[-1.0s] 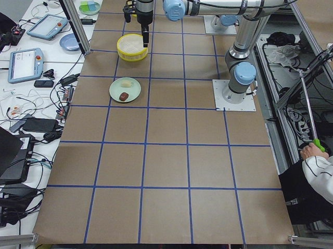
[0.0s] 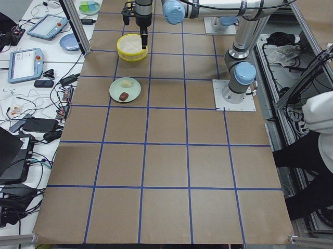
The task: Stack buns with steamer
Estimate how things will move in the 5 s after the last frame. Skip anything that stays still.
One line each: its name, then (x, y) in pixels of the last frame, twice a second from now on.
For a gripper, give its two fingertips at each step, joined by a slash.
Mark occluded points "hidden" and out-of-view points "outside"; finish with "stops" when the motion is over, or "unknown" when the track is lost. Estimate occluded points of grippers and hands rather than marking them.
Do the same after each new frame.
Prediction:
pale yellow bun: (126, 84) (126, 84) (126, 84) (126, 84) (126, 76) (127, 58) (129, 44) (131, 48) (132, 50) (132, 50) hidden
yellow steamer tray: (141, 7) (141, 7) (141, 7) (141, 7) (141, 7) (142, 7) (142, 6) (141, 3) (139, 4) (136, 13) (135, 28)
robot's left gripper: (144, 49)/(143, 38) (128, 68)/(129, 57) (123, 82)/(125, 73) (126, 88)/(127, 79) (122, 80)/(122, 78) (120, 54)/(120, 53) (128, 43)/(128, 42) (131, 45)/(128, 36) (125, 49)/(123, 37) (116, 68)/(117, 57) (120, 89)/(125, 80)
robot's right gripper: outside outside outside outside outside outside outside outside outside (140, 5)/(140, 4) (142, 21)/(143, 21)

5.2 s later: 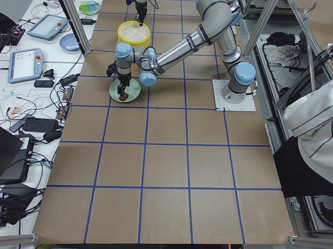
brown bun: (124, 96) (122, 95) (121, 92) (123, 72) (125, 51) (128, 36) (131, 34) (134, 35) (138, 37) stops
robot's left gripper: (122, 96)/(128, 86) (124, 100)/(129, 92) (121, 92)/(122, 90) (119, 64)/(119, 61) (123, 43)/(122, 41) (127, 34)/(126, 32) (129, 34)/(126, 29) (128, 35)/(121, 22) (124, 47)/(121, 35) (128, 52)/(127, 41) (139, 45)/(138, 35)
robot's right gripper: (142, 26)/(142, 25) (141, 28)/(141, 27) (141, 30)/(142, 30) (139, 31)/(140, 30) (138, 32)/(140, 31) (135, 32)/(139, 28) (131, 31)/(137, 25) (132, 21)/(139, 15) (139, 6)/outside outside outside

